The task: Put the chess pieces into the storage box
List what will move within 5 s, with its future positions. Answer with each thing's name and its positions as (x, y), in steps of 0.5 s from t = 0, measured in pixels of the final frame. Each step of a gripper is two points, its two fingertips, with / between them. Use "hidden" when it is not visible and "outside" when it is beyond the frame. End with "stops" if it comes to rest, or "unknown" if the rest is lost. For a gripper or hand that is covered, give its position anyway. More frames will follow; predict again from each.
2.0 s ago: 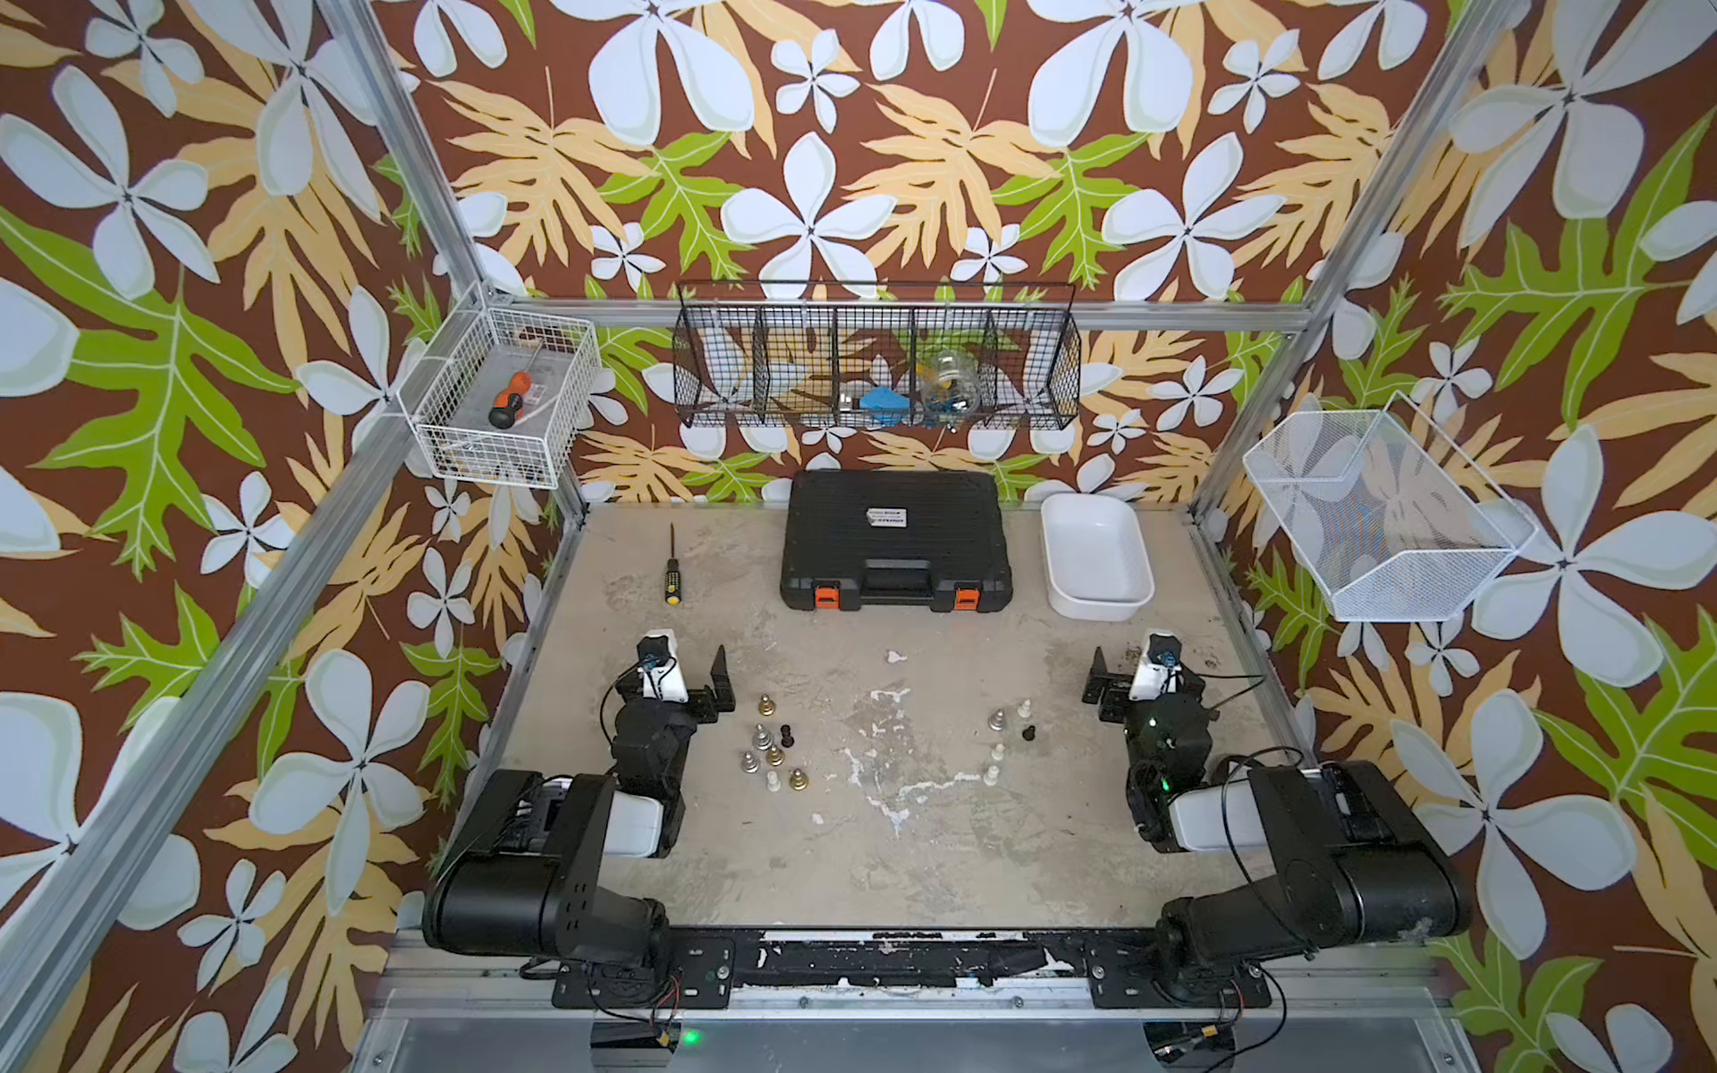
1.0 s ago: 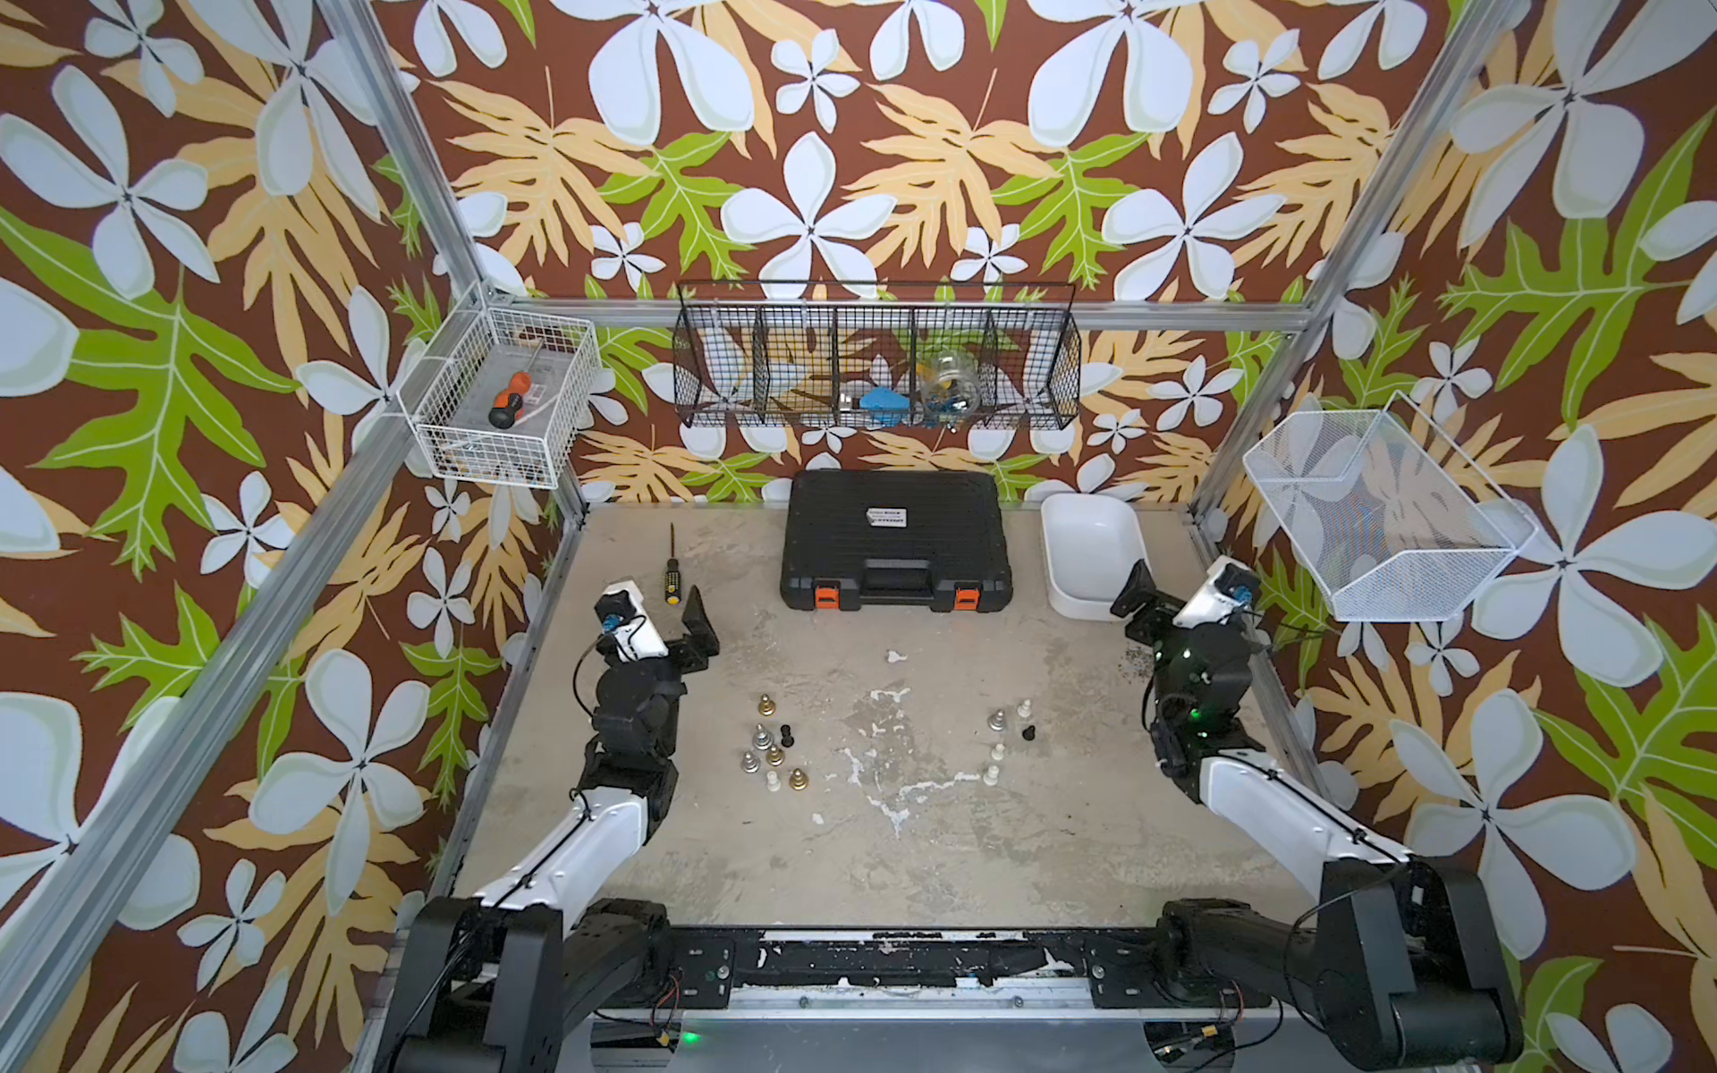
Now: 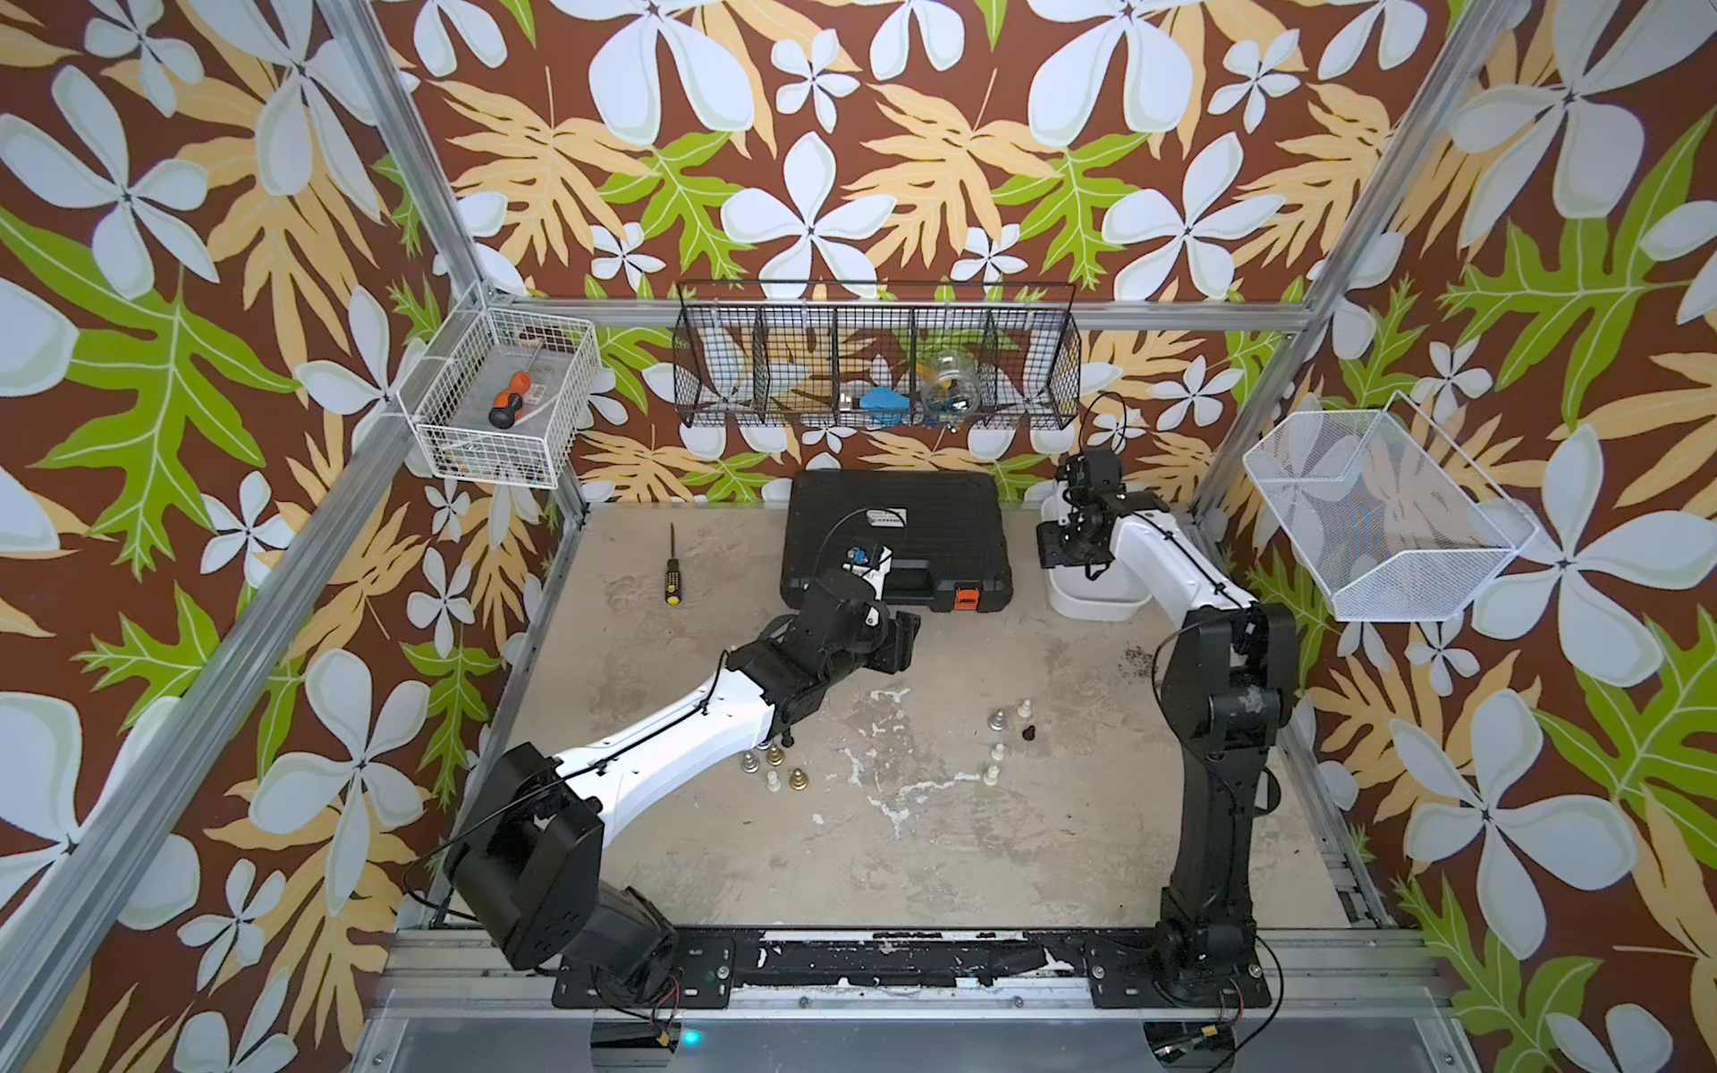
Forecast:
white storage box: (1095, 555) (1097, 555) (1095, 553) (1077, 545) (995, 571) (942, 643) (909, 691) (905, 704) (901, 697) stops
left gripper: (883, 625)/(915, 625) (860, 645)/(895, 643) (829, 663)/(864, 661) (780, 672)/(815, 670) (743, 676)/(778, 673) (733, 684)/(768, 683) (726, 690)/(760, 690) (717, 697)/(750, 697) (719, 689)/(752, 689) (724, 685)/(758, 685) (731, 684)/(764, 682)
right gripper: (1038, 547)/(1068, 545) (1038, 563)/(1059, 560) (1040, 564)/(1053, 563) (1015, 578)/(1026, 576) (928, 636)/(939, 633) (871, 678)/(882, 677) (837, 707)/(848, 707) (835, 720)/(845, 720) (833, 717)/(845, 716) (815, 721)/(838, 719) (800, 704)/(830, 701)

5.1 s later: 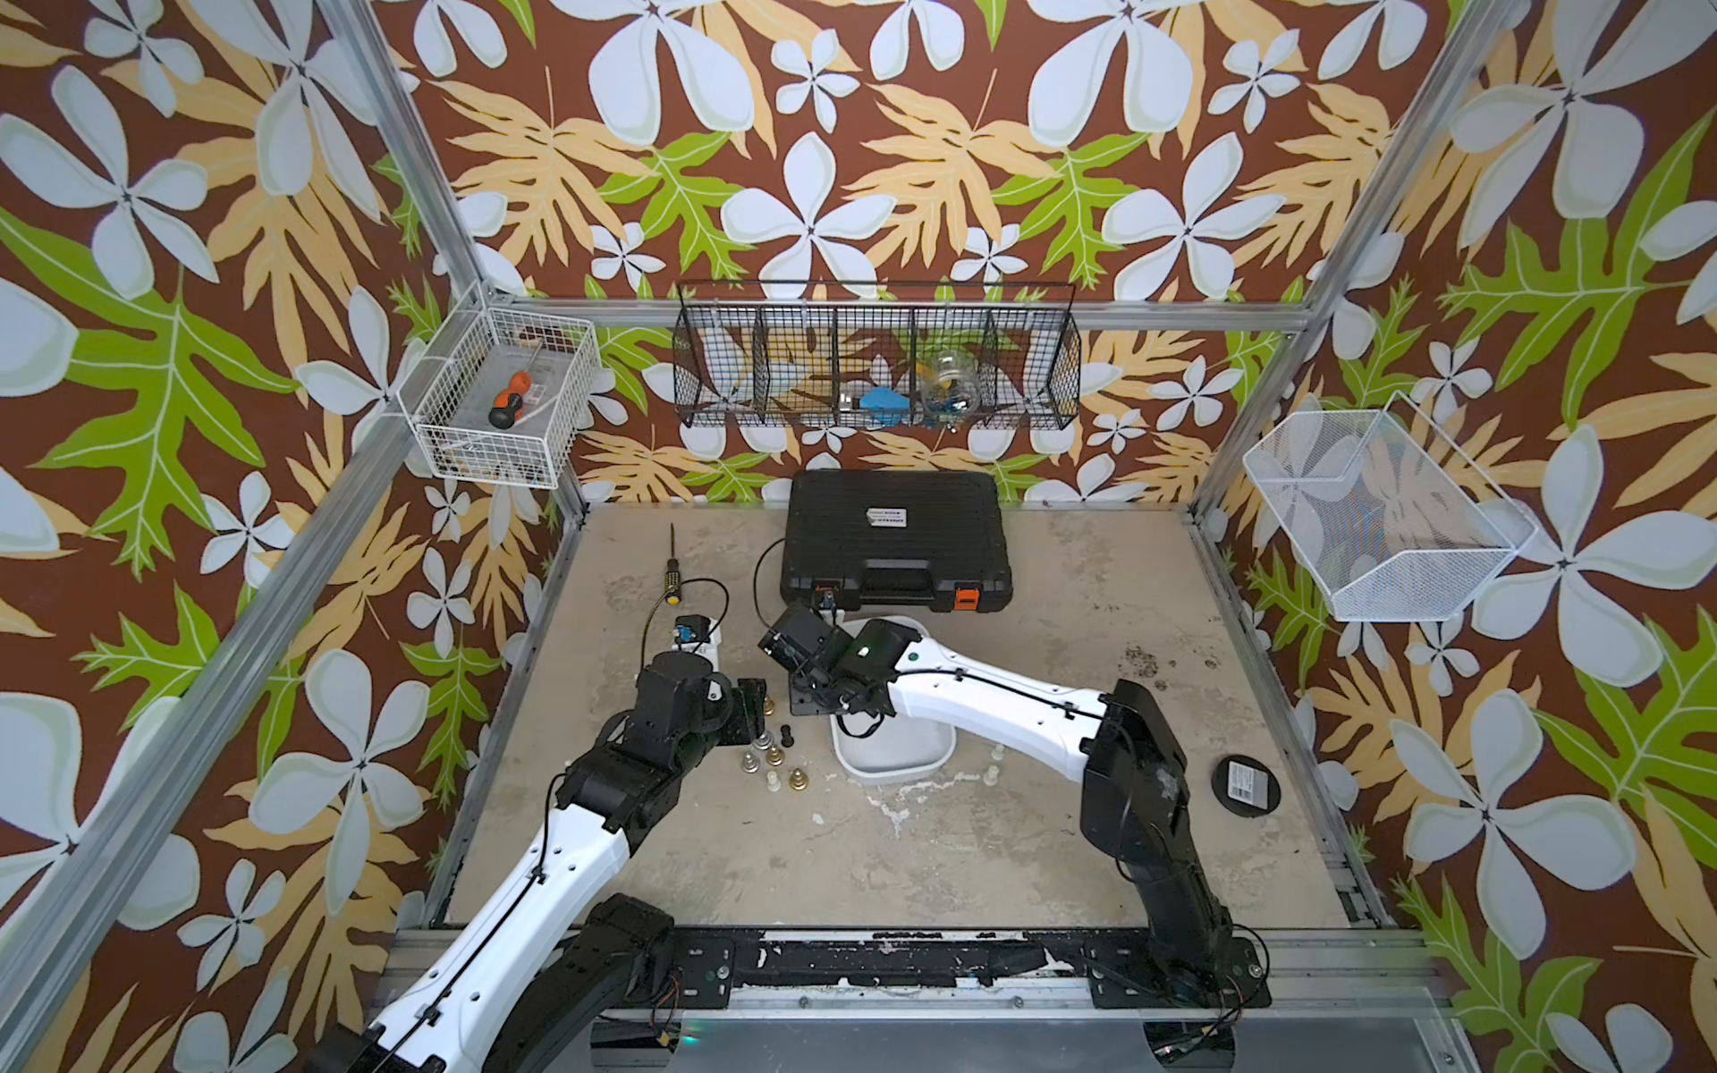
left gripper: (732, 684)/(765, 681) (748, 684)/(783, 683) (753, 684)/(788, 683) (751, 684)/(786, 681) (751, 684)/(786, 681) (751, 684)/(786, 681) (751, 684)/(786, 681) (770, 719)/(802, 722) (773, 732)/(805, 735) stops
right gripper: (797, 700)/(829, 697) (898, 675)/(929, 670) (921, 685)/(950, 680) (933, 690)/(956, 686) (943, 694)/(957, 691) (940, 692)/(955, 690) (931, 673)/(960, 671) (939, 711)/(979, 692) (909, 770)/(939, 722) (942, 746)/(982, 700) (939, 743)/(979, 700)

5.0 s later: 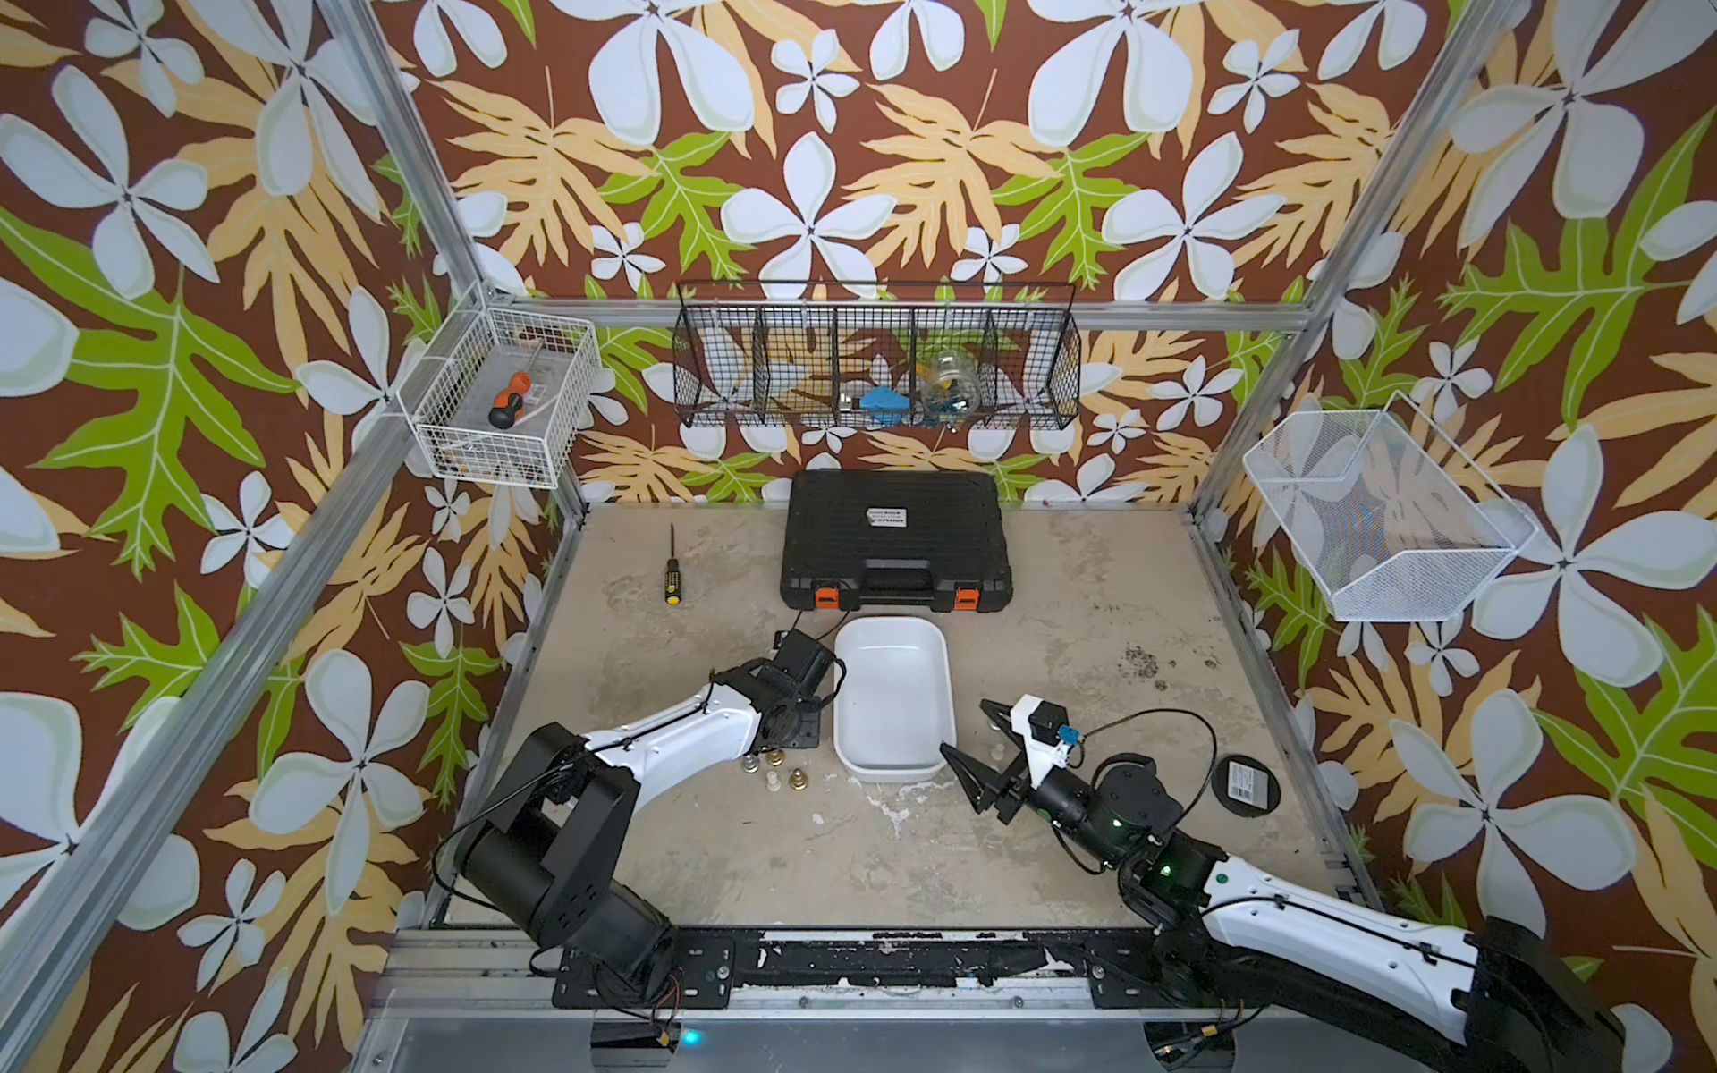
left gripper: (775, 732)/(808, 738) (775, 732)/(805, 738) (780, 735)/(798, 738) (785, 727)/(801, 730) (807, 689)/(824, 692) (875, 652)/(891, 655) (868, 665)/(884, 668) (864, 665)/(880, 668) stops

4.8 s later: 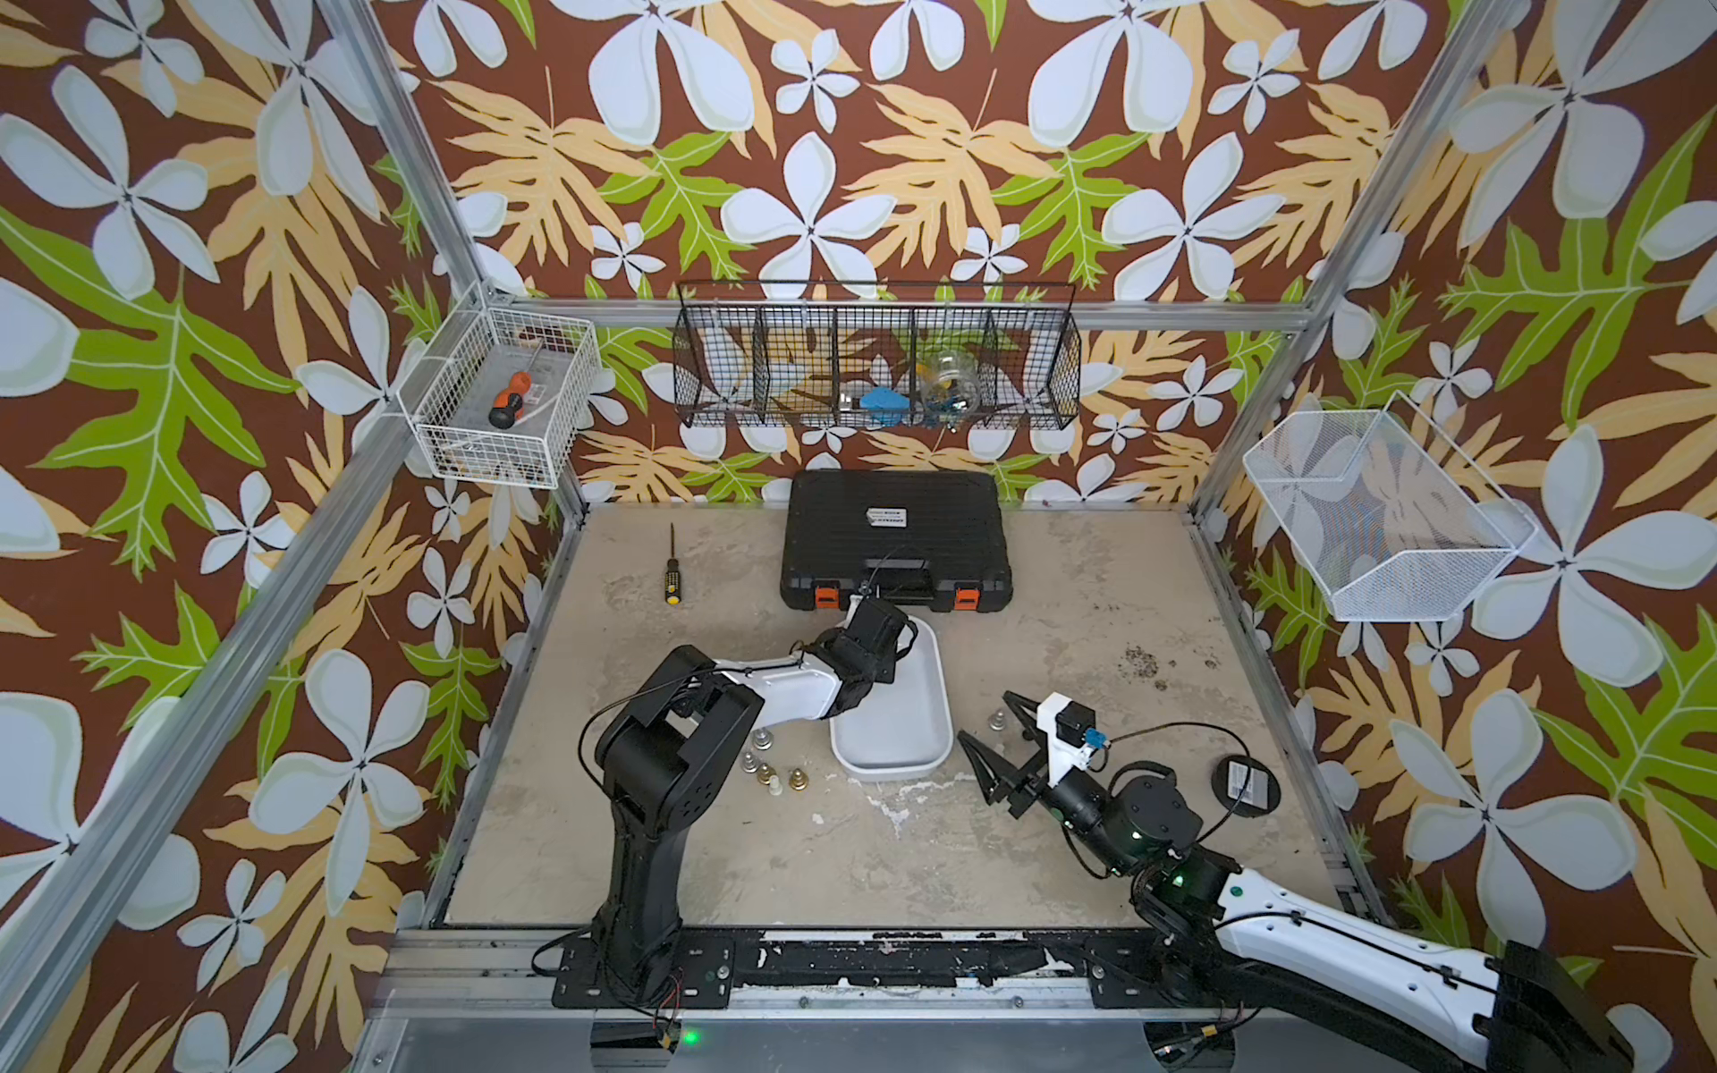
left gripper: (853, 663)/(880, 668) (858, 644)/(885, 649) (767, 668)/(794, 671) (761, 683)/(789, 686) (755, 697)/(784, 700) (754, 702)/(783, 705) (756, 703)/(779, 705) (758, 703)/(776, 705) (763, 697)/(779, 700) (793, 674)/(809, 676) (752, 686)/(780, 688)
right gripper: (958, 730)/(1003, 692) (958, 732)/(1003, 692) (918, 748)/(958, 697) (906, 762)/(939, 711) (899, 768)/(928, 717) (899, 765)/(930, 714) (901, 762)/(933, 711) (905, 758)/(939, 709) (909, 755)/(944, 708) (921, 749)/(961, 701) (923, 746)/(963, 700)

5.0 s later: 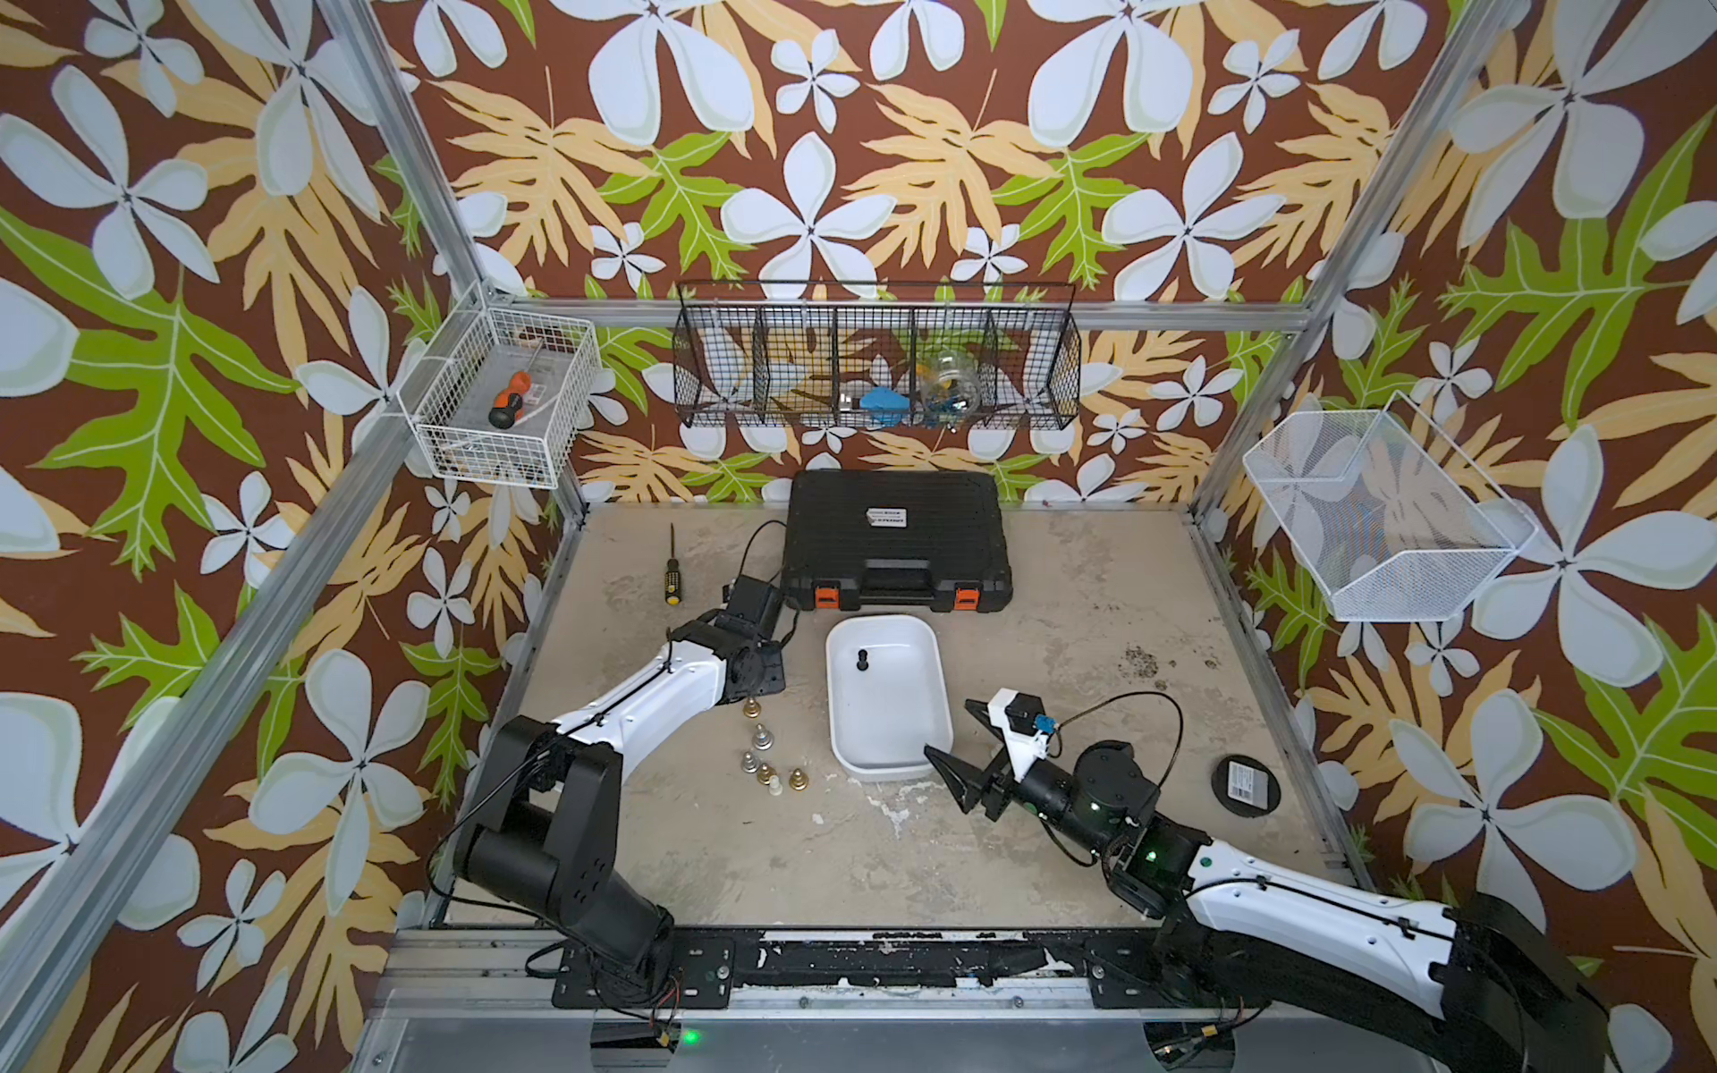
gold chess piece: (751, 705) hidden hidden hidden hidden hidden hidden hidden hidden hidden (883, 660)
left gripper: (748, 687)/(778, 689) (744, 700)/(774, 703) (741, 707)/(771, 709) (744, 707)/(765, 709) (746, 705)/(762, 708) (751, 700)/(767, 703) (780, 672)/(796, 675) (877, 655)/(894, 657) stops
right gripper: (923, 746)/(963, 700) (923, 746)/(963, 700) (923, 746)/(963, 700) (923, 746)/(963, 700) (920, 748)/(961, 700) (922, 747)/(962, 700) (926, 744)/(968, 699) (940, 735)/(985, 692) (949, 729)/(997, 690) stops

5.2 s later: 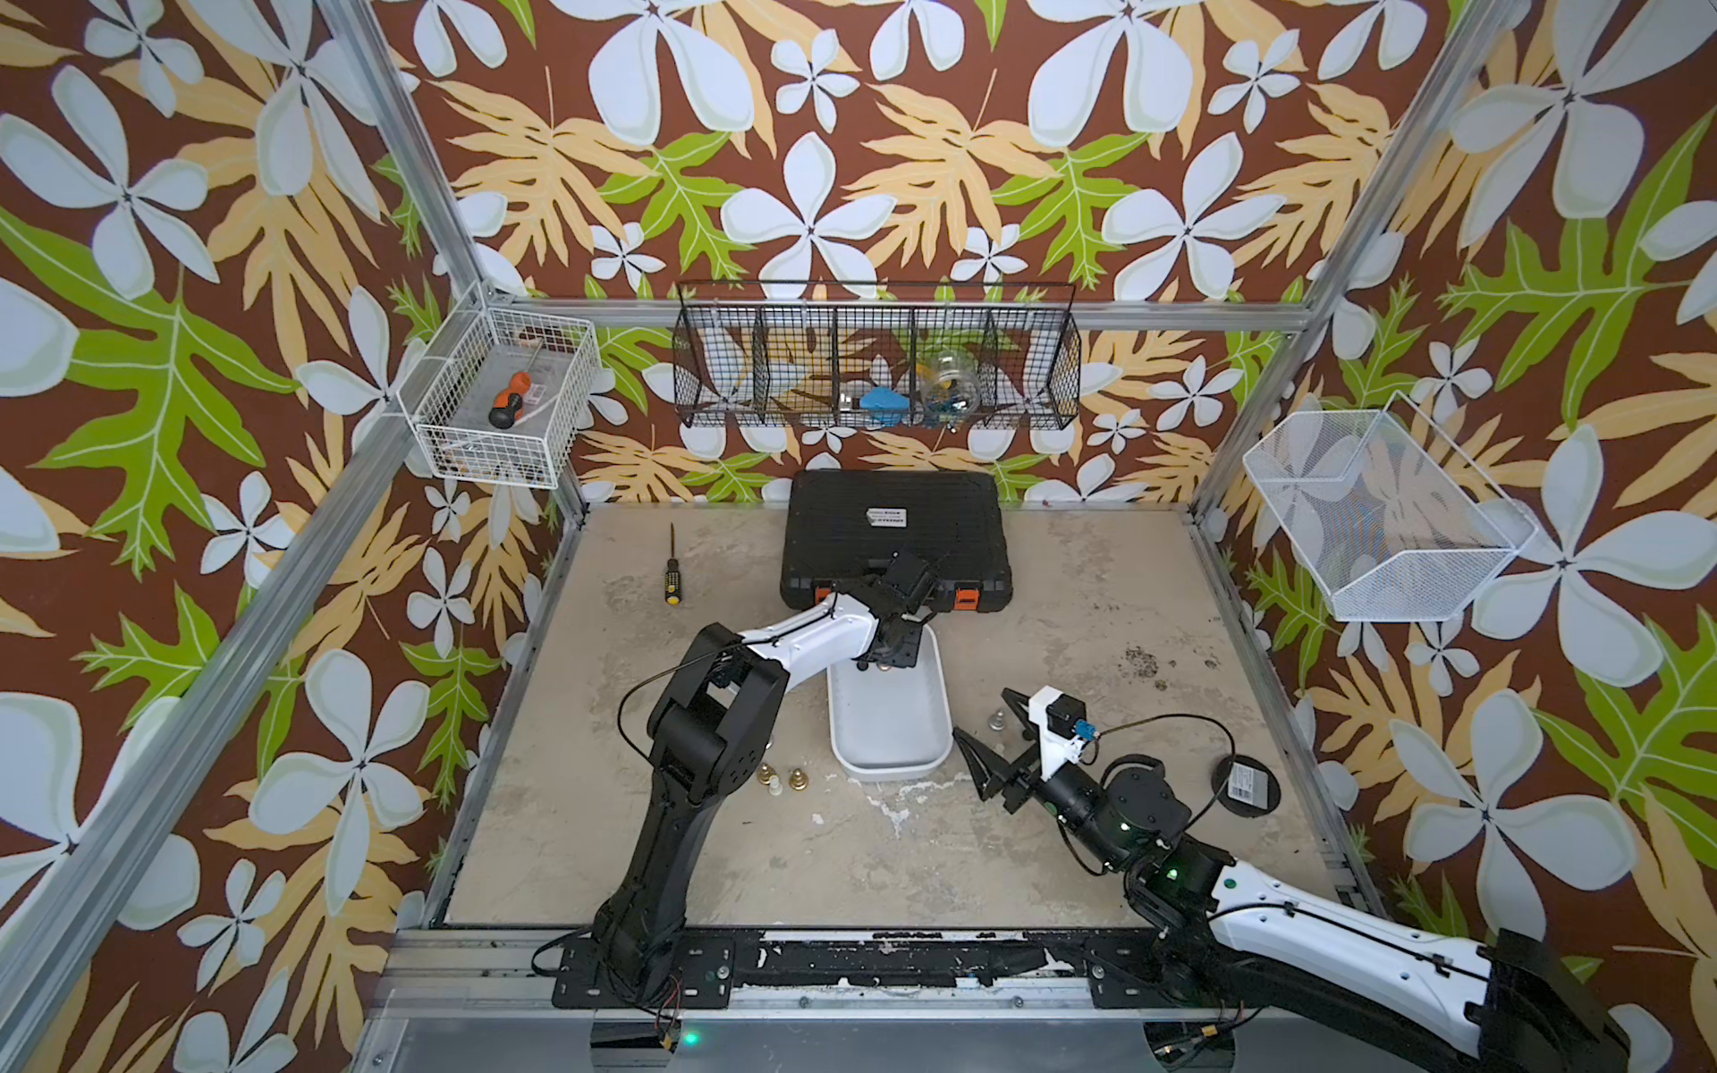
left gripper: (875, 657)/(904, 660) (872, 649)/(904, 651) (832, 687)/(872, 687) (833, 694)/(871, 695) stops
right gripper: (952, 727)/(1001, 689) (984, 668)/(1035, 656) (1022, 732)/(1049, 732) (1020, 731)/(1046, 730) (1017, 730)/(1044, 727) (1017, 730)/(1044, 727) (1017, 727)/(1044, 724) (1020, 732)/(1044, 730) (1022, 735)/(1036, 732) (1020, 722)/(1033, 719) (1001, 668)/(1014, 665)

